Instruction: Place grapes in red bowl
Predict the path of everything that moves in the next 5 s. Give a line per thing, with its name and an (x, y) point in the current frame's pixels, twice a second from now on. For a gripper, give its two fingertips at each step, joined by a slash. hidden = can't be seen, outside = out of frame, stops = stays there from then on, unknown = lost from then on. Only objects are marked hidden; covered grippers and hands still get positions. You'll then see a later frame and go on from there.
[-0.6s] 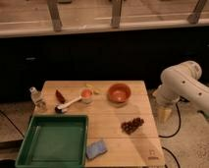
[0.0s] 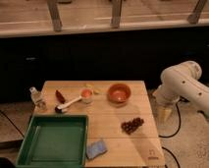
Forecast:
robot's right gripper: (161, 122)/(154, 98) (161, 122)/(154, 98) (161, 122)/(154, 98) (154, 126)/(146, 104) (151, 130)/(144, 107) (148, 133)/(140, 111) (146, 134)/(138, 113) (144, 136)/(135, 116) (142, 138)/(134, 117) (141, 138)/(133, 120) (139, 138)/(131, 121)

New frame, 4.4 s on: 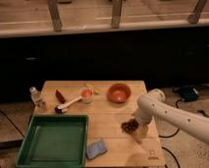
bunch of dark grapes: (132, 126) (131, 123) (131, 120) (130, 117) (129, 114) (128, 111) (128, 108) (127, 105) (126, 102) (126, 99) (125, 96)
robot's right gripper: (141, 138)/(133, 119) (139, 137)/(131, 121) (137, 136)/(132, 126) (135, 132)/(133, 128) (134, 128)/(133, 125) (133, 123)/(132, 121) (132, 116)/(131, 114) (130, 109)/(129, 107) (128, 103)/(128, 101) (127, 97)/(126, 96) (126, 93)/(125, 91)

